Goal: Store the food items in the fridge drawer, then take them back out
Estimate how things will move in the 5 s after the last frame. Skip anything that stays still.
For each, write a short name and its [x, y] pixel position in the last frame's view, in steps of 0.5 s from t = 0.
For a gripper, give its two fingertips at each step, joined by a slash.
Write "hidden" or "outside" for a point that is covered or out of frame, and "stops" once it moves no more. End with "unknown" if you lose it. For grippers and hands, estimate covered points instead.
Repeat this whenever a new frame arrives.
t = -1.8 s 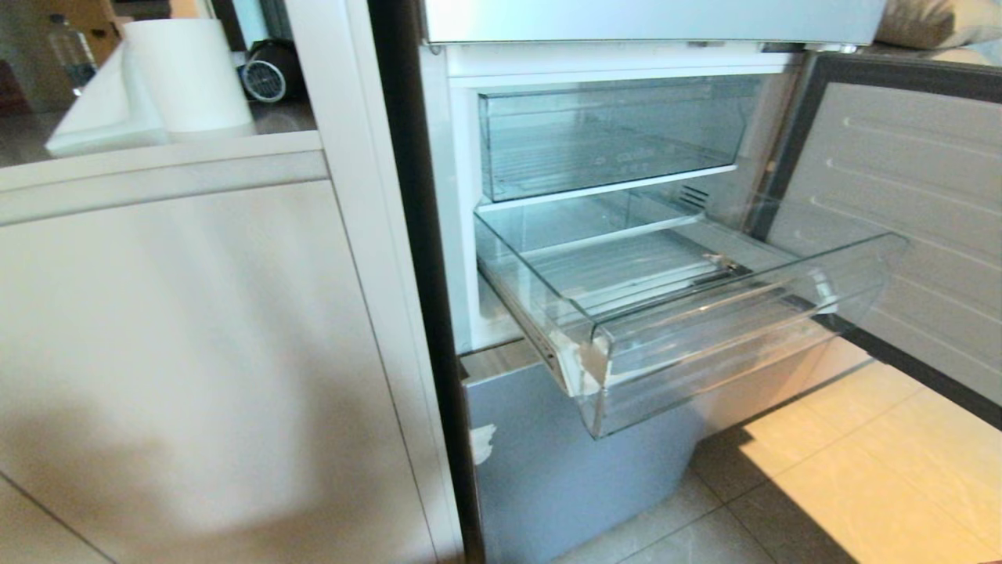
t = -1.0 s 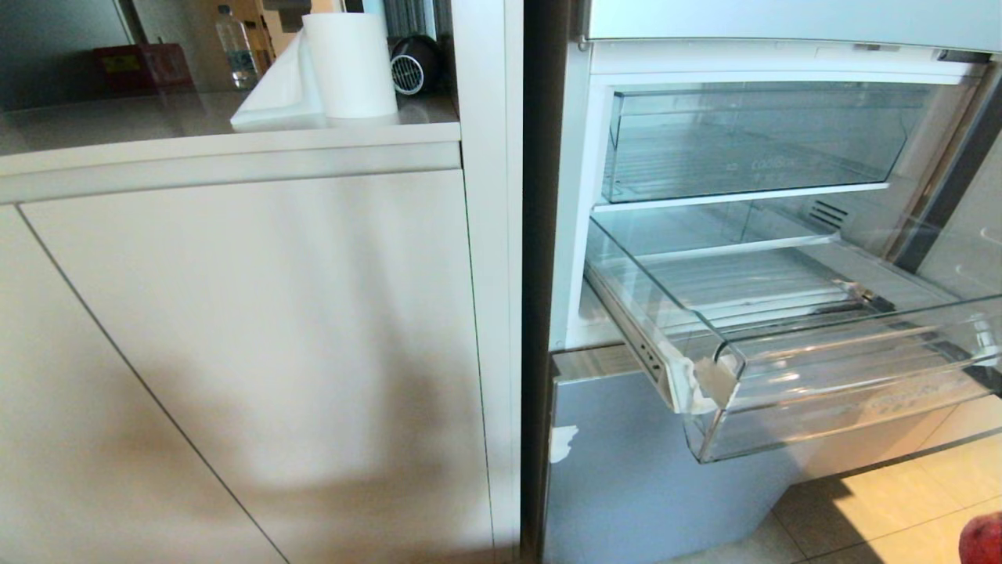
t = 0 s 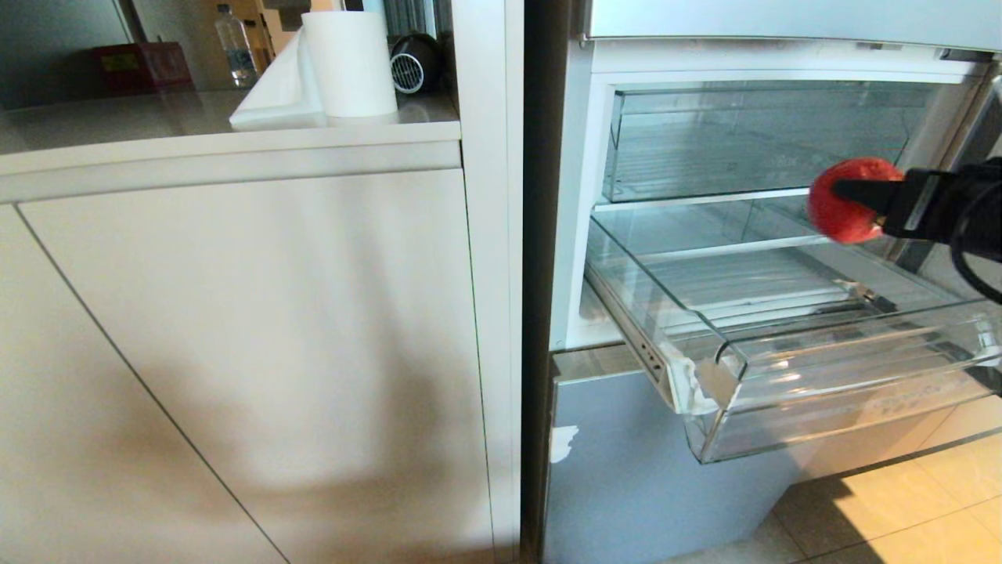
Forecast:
red apple: [856, 201] [796, 261] [752, 297] [726, 308] [705, 317] [683, 319] [617, 316] [483, 314] [435, 313] stops
clear plastic fridge drawer: [795, 320] [795, 320] [795, 320] [795, 320] [795, 320] [779, 316] [695, 308] [539, 298] [484, 295] stops
silver fridge door: [986, 235] [986, 235] [986, 235] [986, 235] [986, 235] [978, 234] [928, 230] [828, 221] [792, 217] stops
black robot gripper: [831, 188]/[847, 179] [789, 213]/[828, 197] [773, 222]/[819, 204] outside outside outside outside outside outside outside outside

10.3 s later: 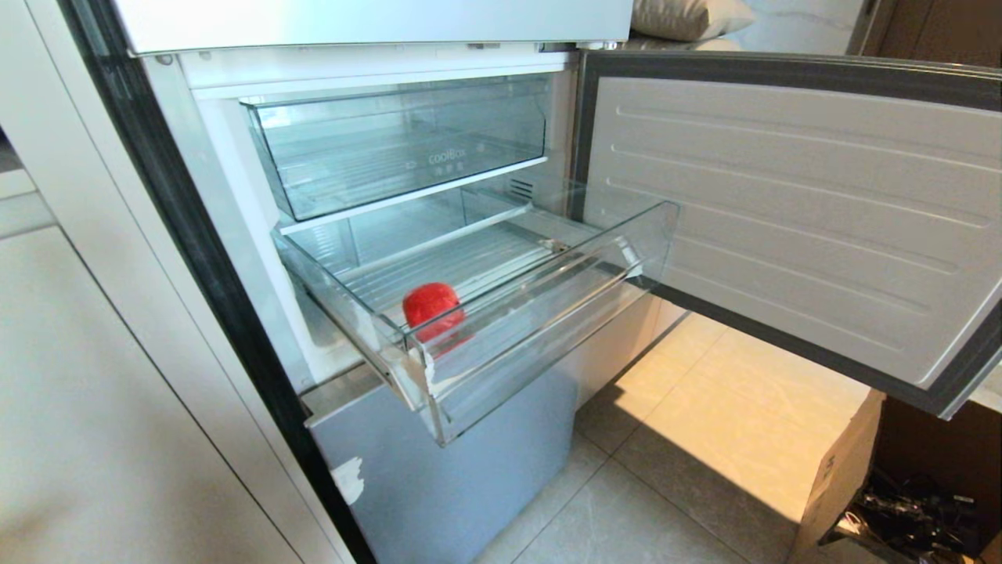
red apple: [434, 313] [434, 313] [455, 313] [583, 309] [642, 313] stops
orange-red bell pepper: hidden hidden hidden hidden hidden hidden [874, 161] [754, 247] [737, 321] [751, 331] [751, 331]
clear plastic fridge drawer: [482, 295] [482, 295] [506, 295] [653, 297] [723, 307] stops
silver fridge door: [791, 216] [791, 216] [807, 217] [904, 224] [944, 230] stops
black robot gripper: outside outside outside outside outside outside [800, 157]/[845, 147] [703, 212]/[746, 193] [728, 212]/[761, 194] [823, 278]/[830, 277] [858, 428]/[864, 425]

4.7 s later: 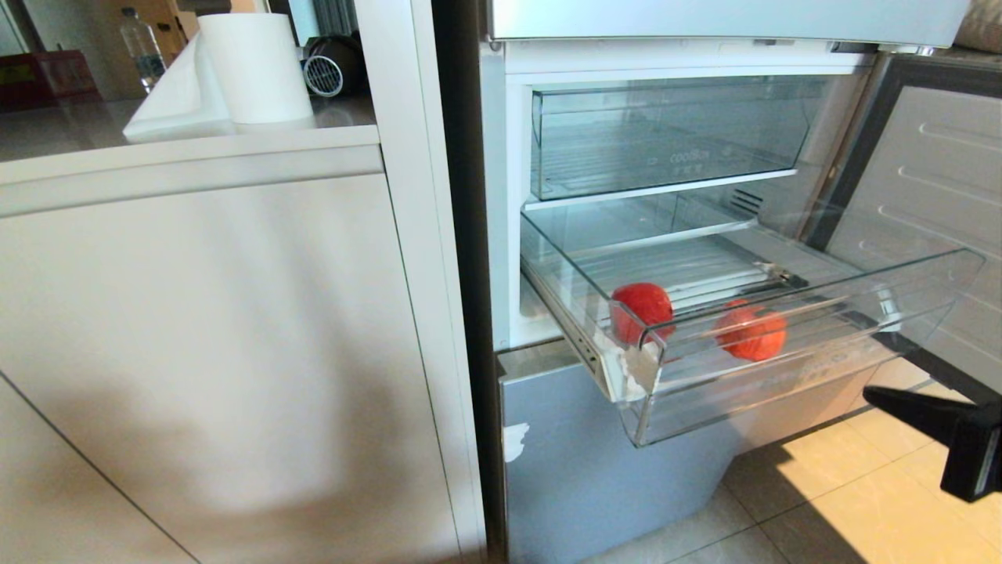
red apple: [642, 313] [641, 312] [620, 298] [598, 279] [575, 260] [557, 244] [557, 244] [555, 245] [500, 249] [402, 257] [376, 262]
orange-red bell pepper: [751, 331] [749, 329] [706, 298] [678, 277] [650, 256] [628, 240] [628, 240] [625, 240] [570, 239] [475, 240] [451, 241]
clear plastic fridge drawer: [723, 307] [722, 305] [694, 279] [677, 264] [661, 249] [648, 237] [648, 237] [646, 237] [583, 236] [475, 237] [448, 240]
silver fridge door: [944, 230] [944, 230] [944, 230] [944, 230] [944, 230] [944, 230] [944, 230] [942, 230] [903, 227] [833, 221] [813, 219]
black robot gripper: [863, 392]/[869, 390] [846, 447]/[853, 444] [720, 335]/[725, 332] [791, 375]/[796, 371] [861, 415]/[867, 409] [917, 447]/[924, 440] outside outside outside outside outside

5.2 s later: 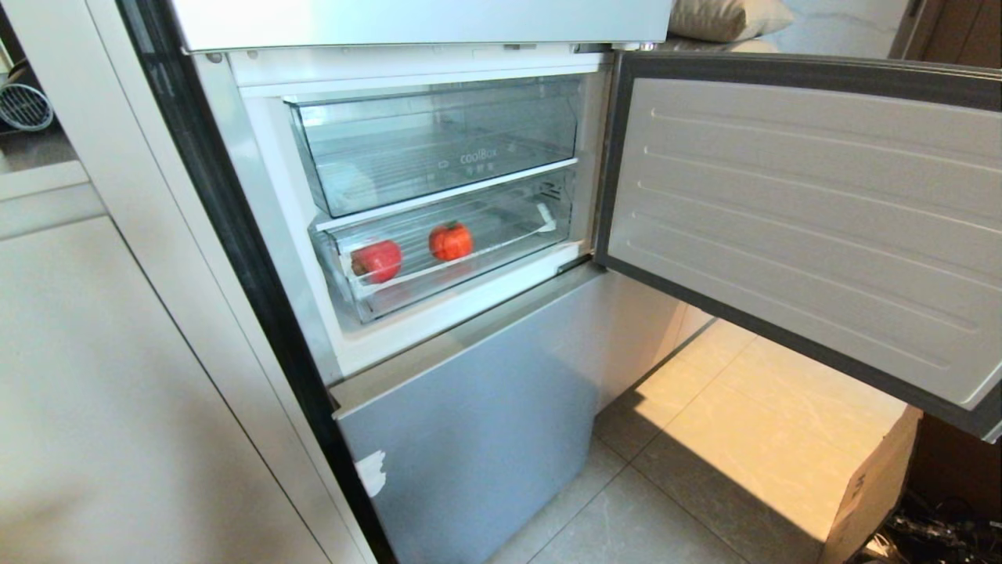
silver fridge door: [813, 219] [813, 219] [813, 219] [813, 219] [812, 221] [810, 227] [808, 241] [801, 261] [790, 280] [754, 293] [559, 269]
black robot gripper: outside outside outside outside outside outside outside outside outside [755, 238]/[759, 232] [611, 215]/[615, 207]

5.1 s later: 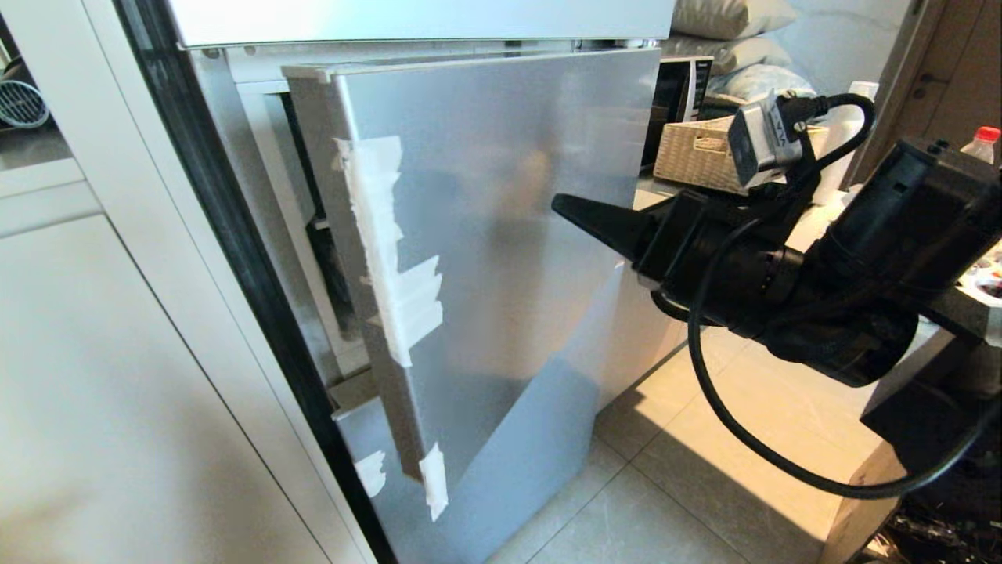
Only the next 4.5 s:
silver fridge door: [487, 257] [518, 266] [484, 244] [446, 221] [434, 213] stops
black robot gripper: [553, 205]/[557, 197] [550, 189]/[554, 183] [533, 198]/[537, 192] [515, 208]/[519, 203] [621, 275]/[625, 271] outside outside outside outside outside

